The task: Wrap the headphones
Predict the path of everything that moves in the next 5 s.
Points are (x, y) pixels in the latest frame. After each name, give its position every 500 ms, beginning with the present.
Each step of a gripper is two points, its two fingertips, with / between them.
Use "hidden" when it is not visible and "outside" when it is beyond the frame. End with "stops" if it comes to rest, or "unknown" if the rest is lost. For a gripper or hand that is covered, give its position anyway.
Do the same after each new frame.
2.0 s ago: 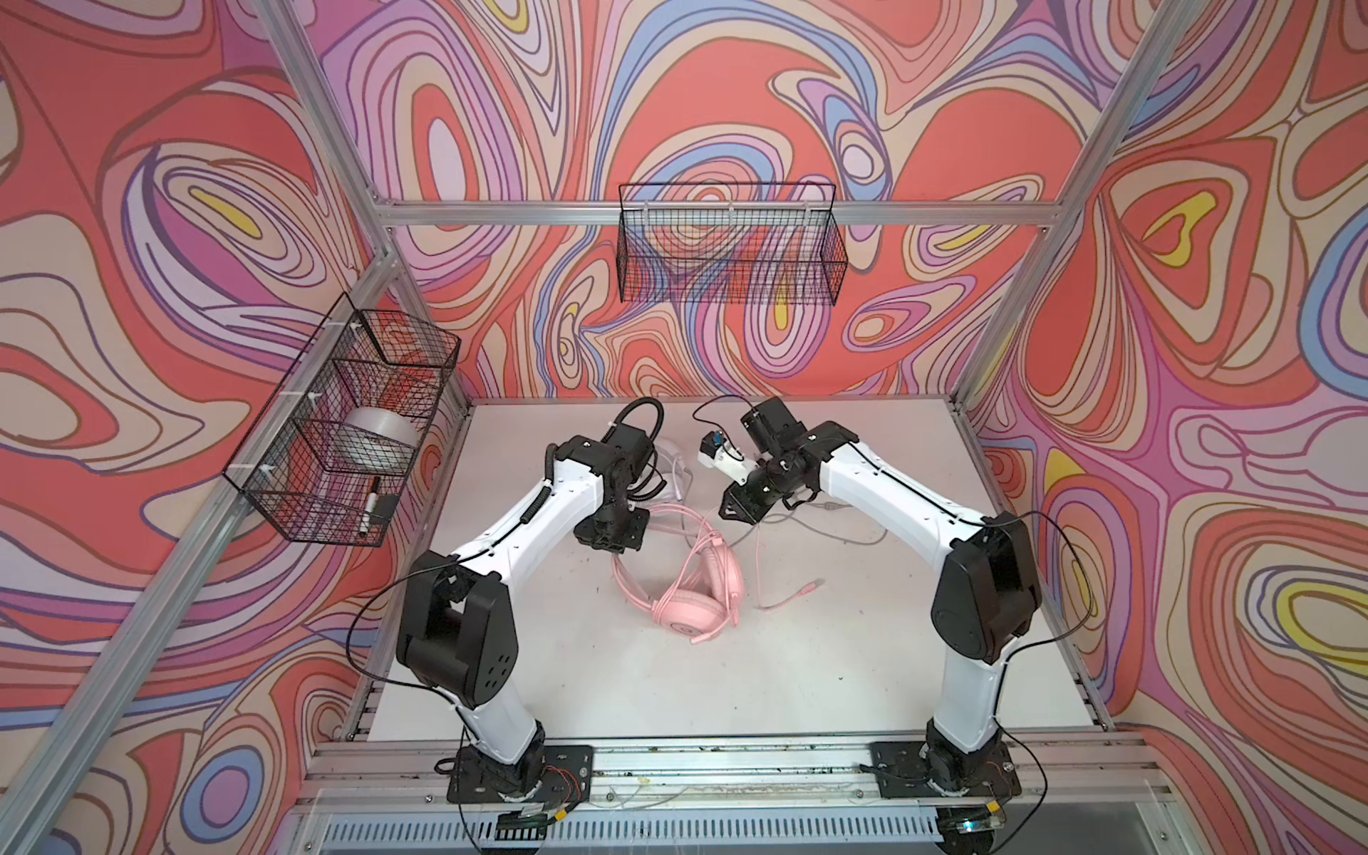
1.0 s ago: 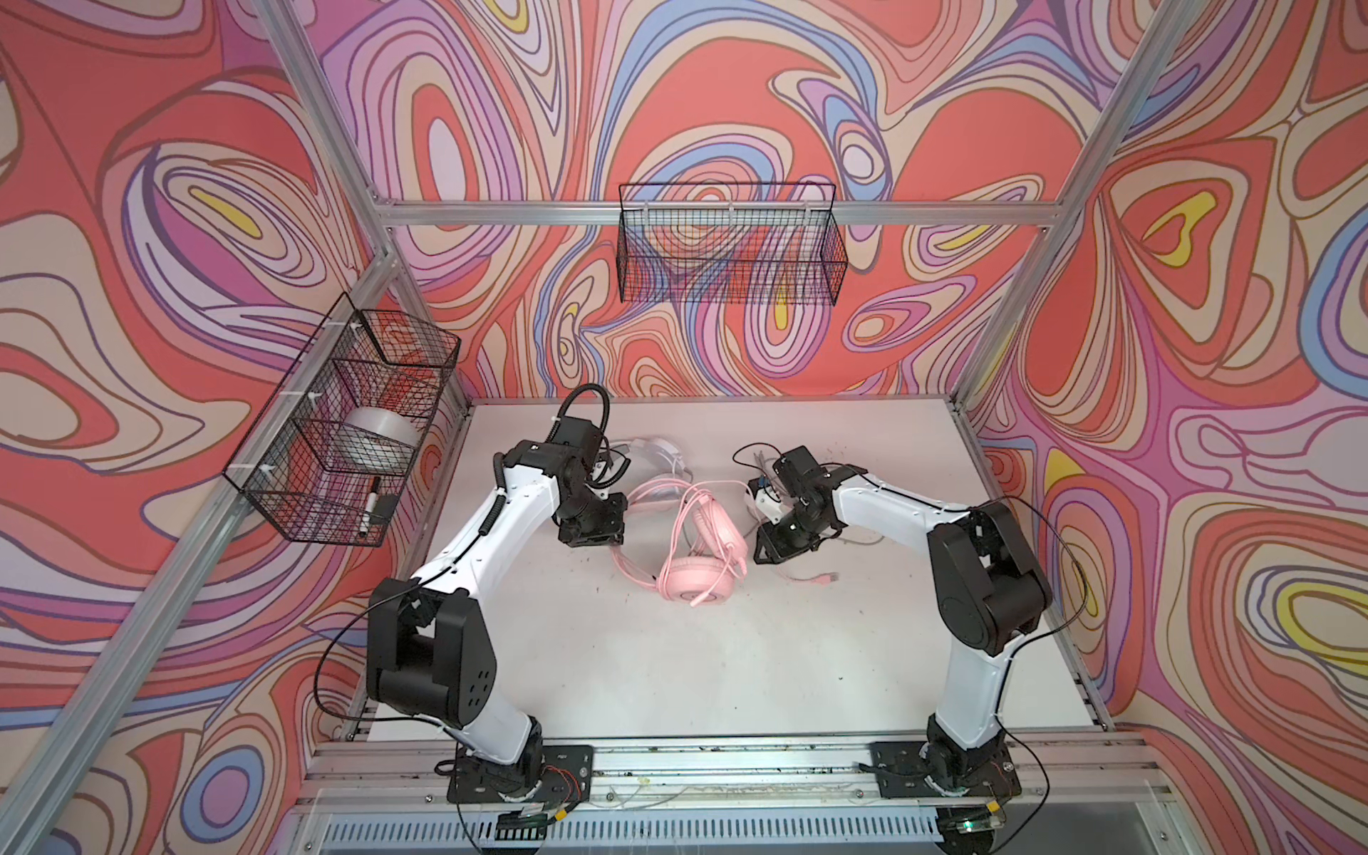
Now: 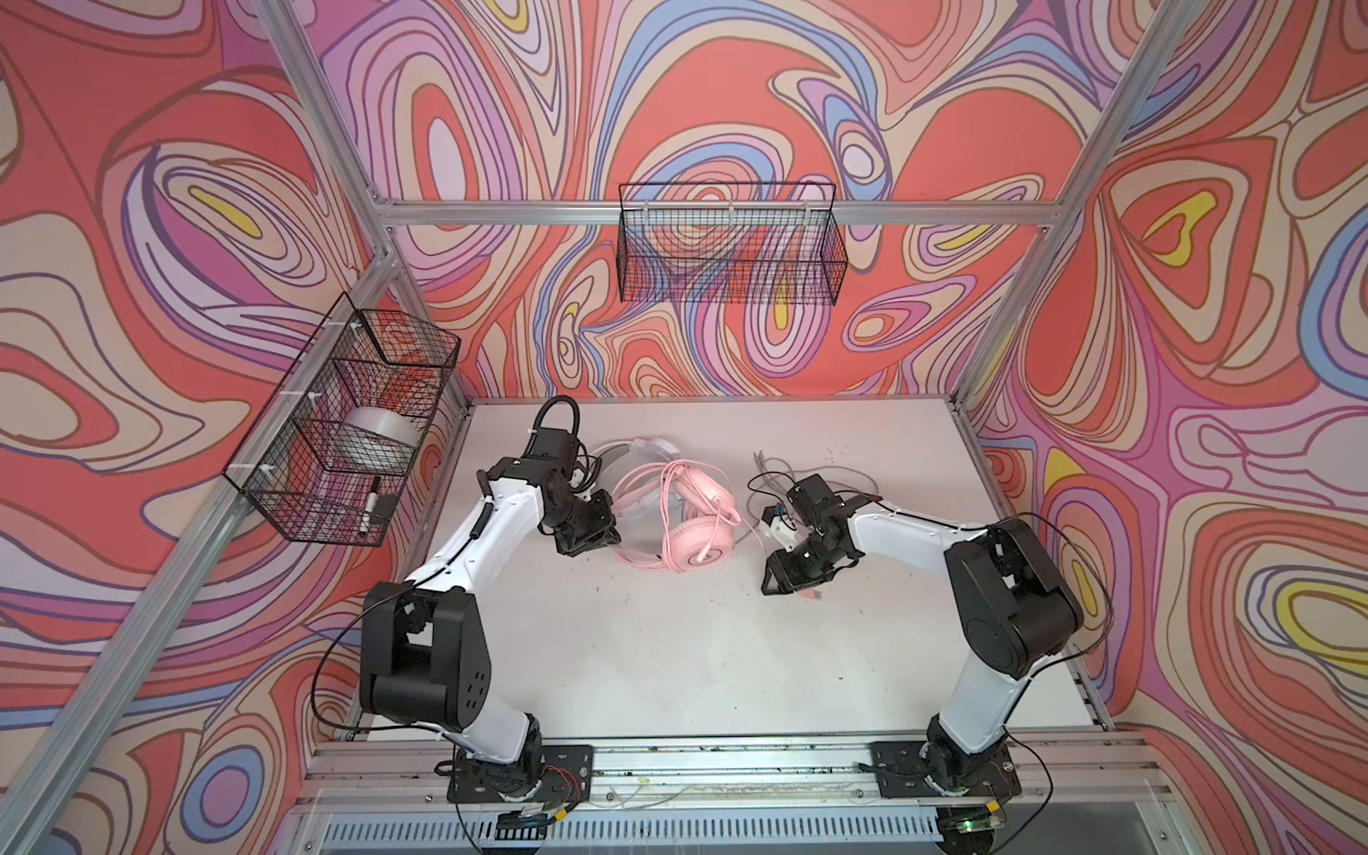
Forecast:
robot's right gripper: (764, 592)/(783, 587) (770, 600)/(790, 597) (780, 607)/(792, 606) (767, 594)/(783, 591) (751, 570)/(769, 568) (751, 578)/(769, 577) (753, 576)/(764, 575) (757, 580)/(764, 579) (756, 579)/(762, 577) (744, 594)/(749, 589) (733, 601)/(736, 594)

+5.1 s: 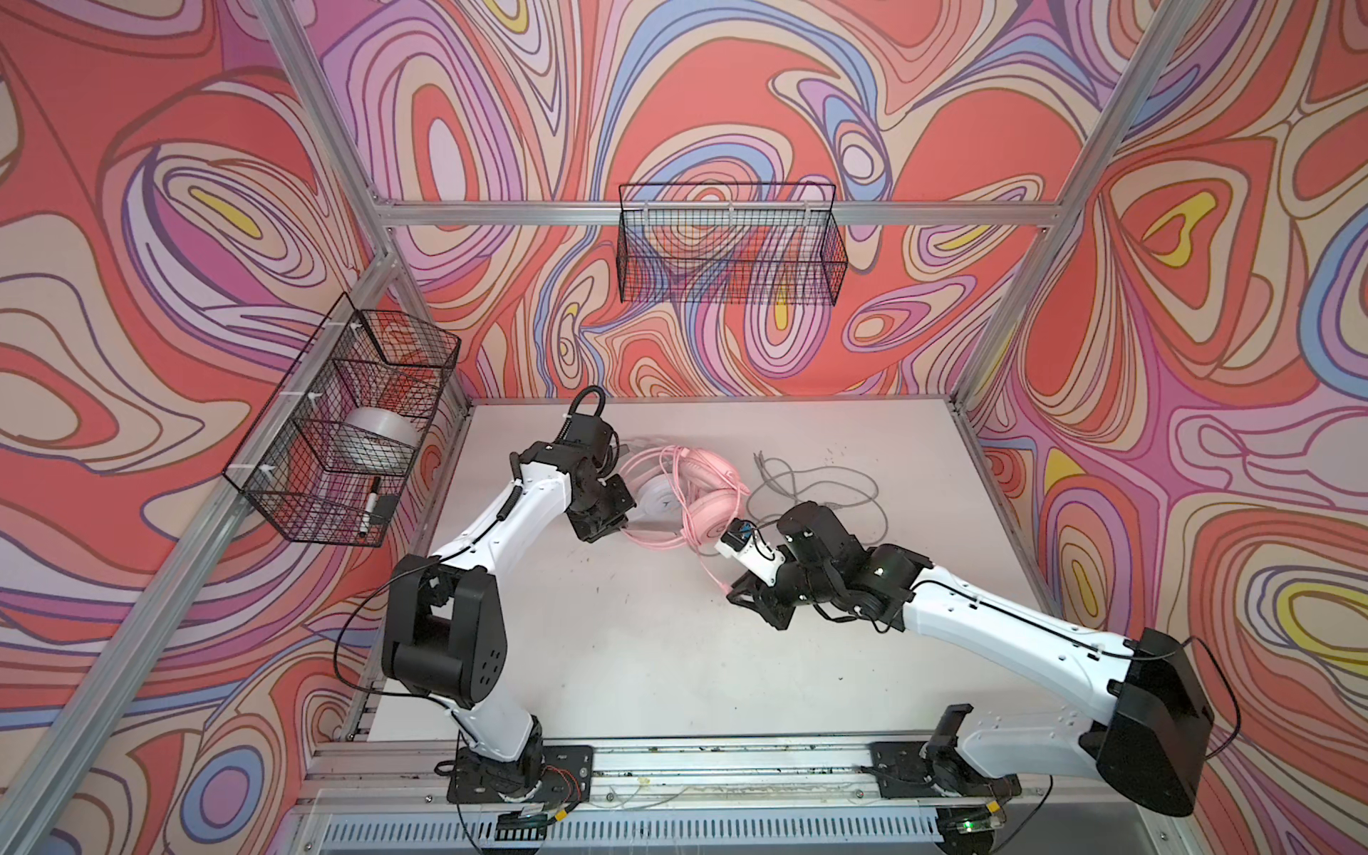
pink headphones: (684, 498) (697, 509) (702, 532) (710, 548) (714, 560) (716, 559) (720, 551) (720, 540) (715, 536) (715, 546) (718, 556)
robot's left gripper: (623, 526)/(626, 525) (637, 527)/(639, 526) (643, 537)/(645, 537) (647, 544)/(650, 544) (651, 551)/(654, 551) (651, 546)/(654, 546) (662, 545)/(665, 545) (656, 536)/(658, 535) (653, 538)/(655, 538) stops
robot's right gripper: (730, 597)/(733, 591) (714, 573)/(717, 565) (706, 561)/(709, 554) (699, 555)/(702, 547) (697, 550)/(700, 543) (719, 553)/(721, 545) (743, 569)/(743, 560) (755, 577)/(754, 568) (745, 557)/(745, 549) (730, 541)/(731, 532) (724, 537)/(724, 528)

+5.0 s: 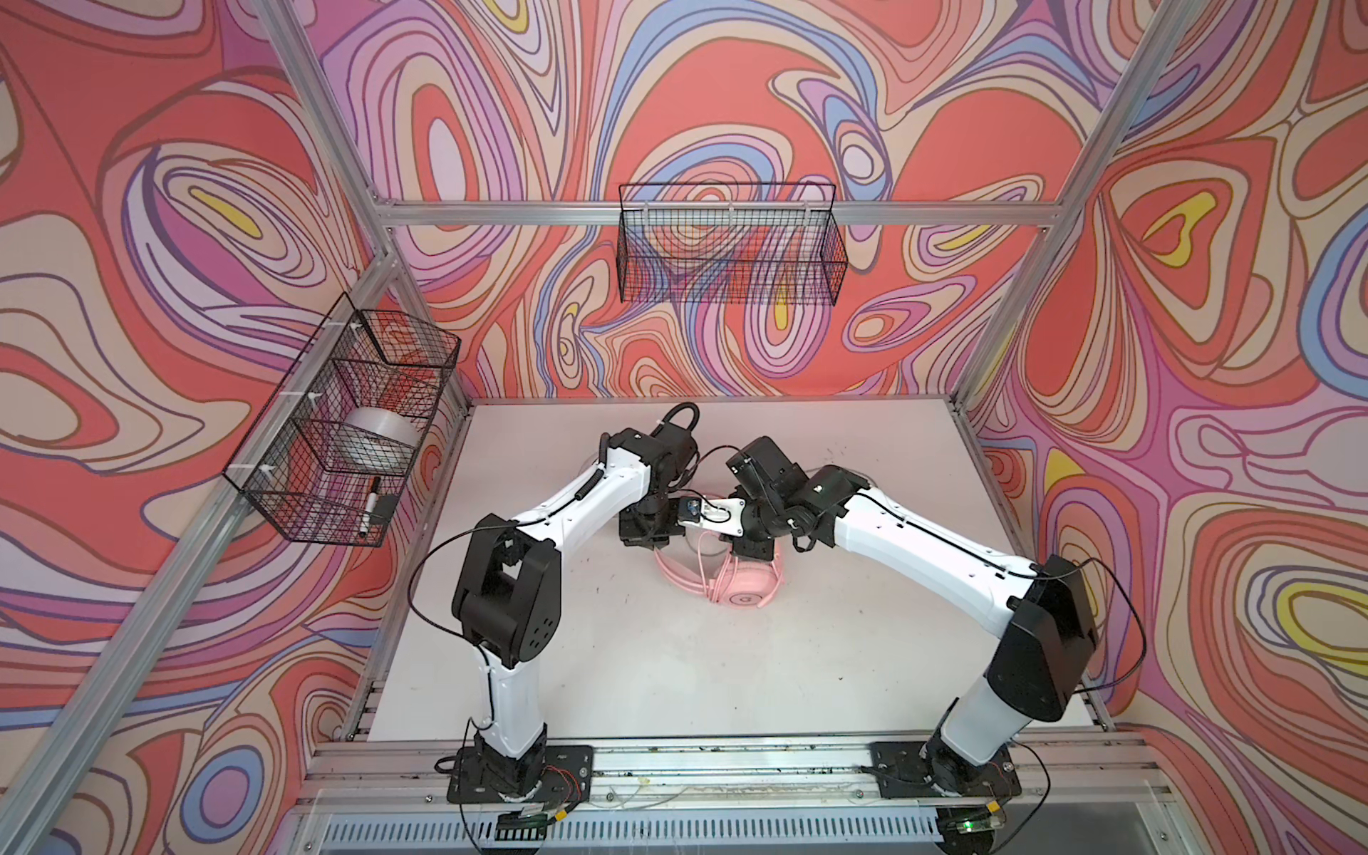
pink headphones: (718, 556) (720, 559) (720, 560) (720, 557) (707, 561) (684, 584) (669, 604) (662, 609) stops
robot's left gripper: (656, 548)/(659, 548) (657, 550)/(659, 550) (658, 554)/(661, 554) (658, 555)/(661, 555) (640, 561)/(642, 560) (616, 588)/(619, 588) (604, 609)/(607, 608) (599, 617)/(611, 615) (589, 623)/(620, 617) (579, 585)/(629, 576) (566, 520)/(618, 502)
robot's right gripper: (724, 537)/(724, 528) (721, 537)/(723, 526) (721, 534)/(724, 516) (729, 522)/(738, 497) (757, 504)/(797, 467) (766, 514)/(812, 494) (769, 520)/(816, 505) (769, 520)/(816, 507) (771, 522)/(817, 508) (769, 518)/(816, 503) (769, 508)/(817, 495)

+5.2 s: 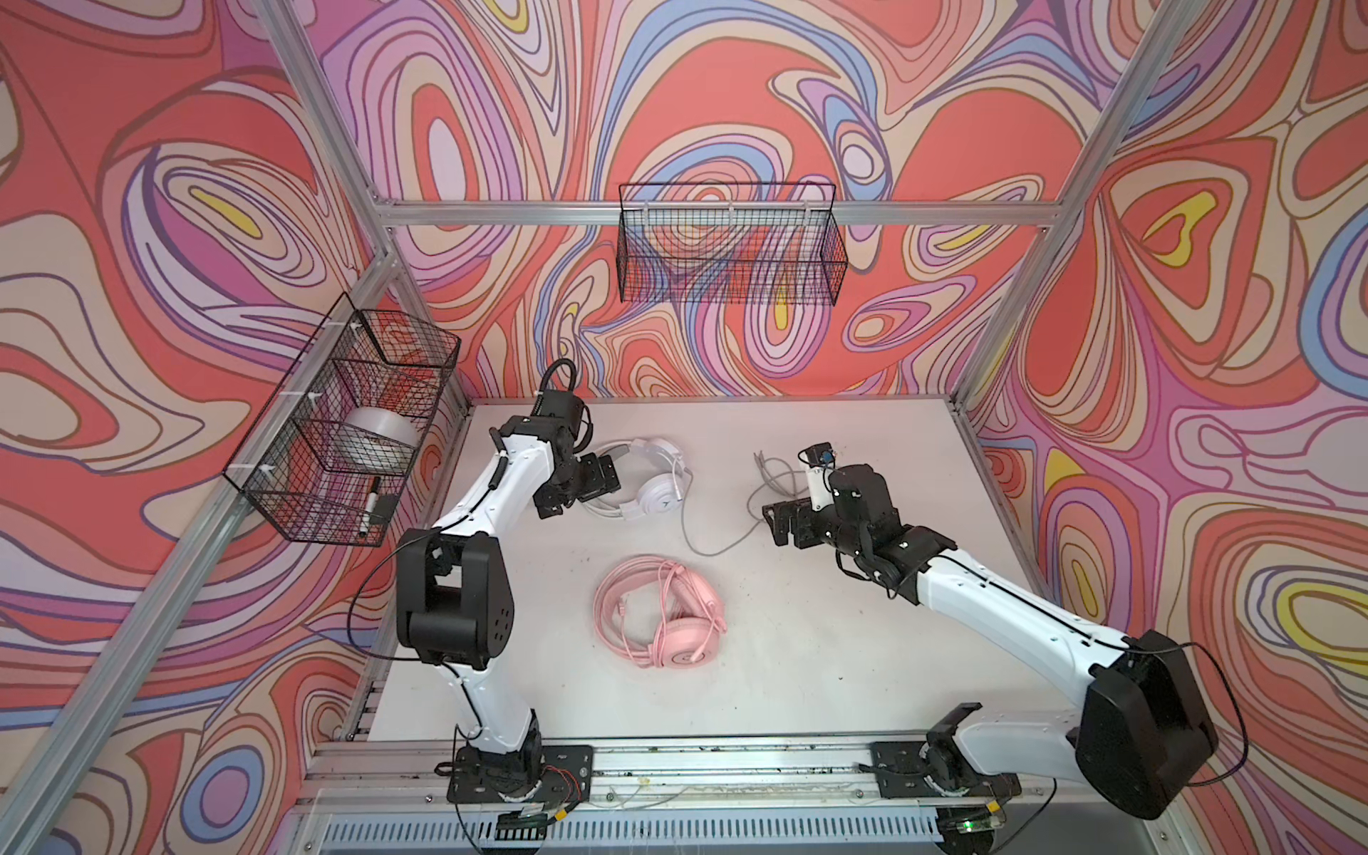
white headphones: (639, 477) (639, 477) (639, 477) (642, 470) (644, 464) (652, 431) (655, 405) stops
robot's left gripper: (564, 510)/(612, 491) (566, 491)/(605, 477) (572, 498)/(602, 488) (578, 503)/(598, 498) (589, 490)/(591, 490) (599, 443)/(601, 442) (600, 421)/(602, 420) (597, 414)/(599, 413) (594, 417)/(596, 416) stops
robot's right gripper: (765, 509)/(812, 498) (754, 507)/(799, 498) (753, 506)/(799, 497) (755, 505)/(801, 495) (763, 516)/(807, 500) (751, 529)/(788, 510) (733, 525)/(765, 504) (722, 515)/(748, 496) (723, 511)/(737, 501) (738, 524)/(739, 523) (754, 521)/(755, 520)

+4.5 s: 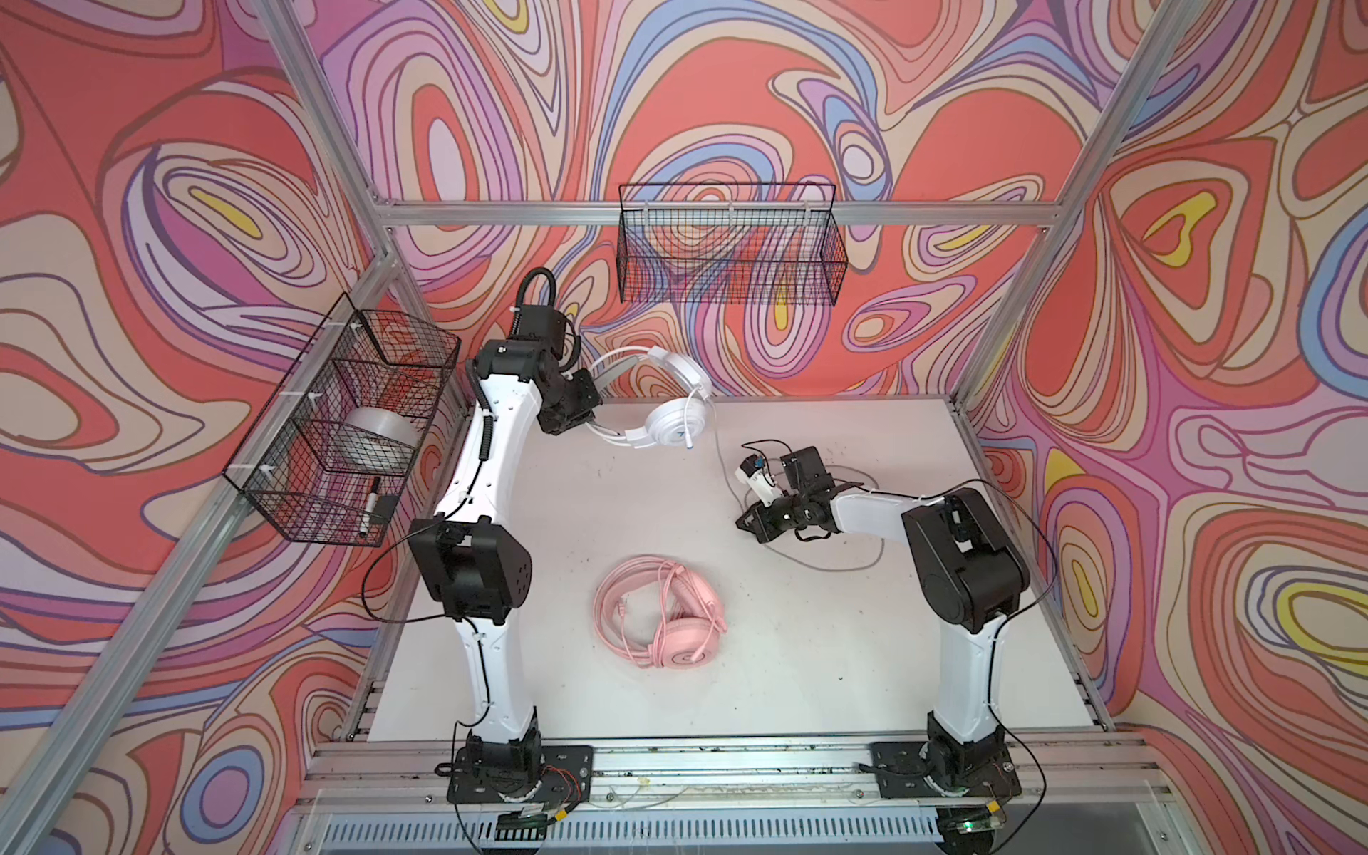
white headphones: (650, 398) (650, 407) (656, 416) (667, 435) (682, 470) (692, 484) (697, 483) (696, 471) (687, 452) (669, 439) (661, 435)
robot's left gripper: (591, 417)/(593, 416) (590, 426)/(592, 425) (597, 431)/(600, 430) (604, 445)/(607, 444) (620, 462)/(622, 462) (633, 475)/(636, 475) (644, 477)/(646, 477) (640, 470)/(643, 469) (629, 465)/(632, 464) (614, 463)/(616, 461) (604, 461)/(606, 459)
robot's right gripper: (738, 524)/(739, 523) (754, 521)/(755, 520) (758, 529)/(759, 528) (749, 510)/(750, 508) (757, 464)/(758, 462) (760, 439)/(761, 437) (751, 452)/(752, 451) (748, 488)/(755, 486) (755, 522)/(763, 520) (763, 543)/(771, 541) (769, 557)/(781, 554)

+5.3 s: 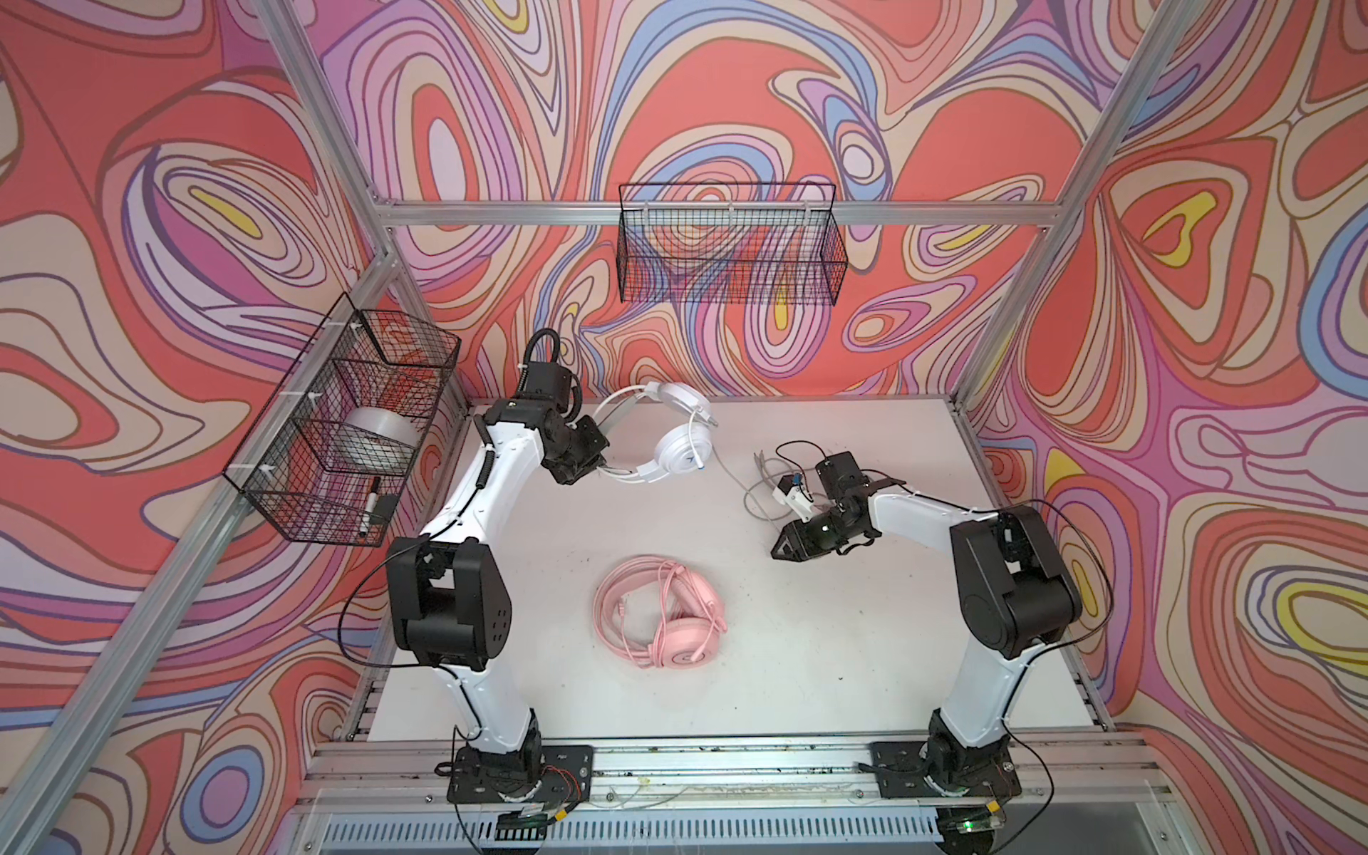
white headphones: (656, 432) (654, 432) (654, 435) (658, 436) (671, 446) (686, 459) (699, 472) (699, 485) stops
robot's left gripper: (602, 462)/(604, 461) (601, 463)/(603, 461) (601, 472)/(603, 470) (604, 471)/(606, 469) (626, 464)/(628, 462) (635, 472)/(637, 470) (633, 477)/(636, 477) (634, 483)/(637, 483) stops
robot's right gripper: (773, 555)/(785, 552) (780, 564)/(789, 562) (781, 555)/(782, 554) (752, 572)/(753, 571) (744, 570)/(745, 569) (737, 557)/(737, 556) (726, 542)/(727, 541) (728, 521)/(729, 520) (744, 491)/(744, 490) (748, 469)/(748, 468) (761, 462)/(766, 457)

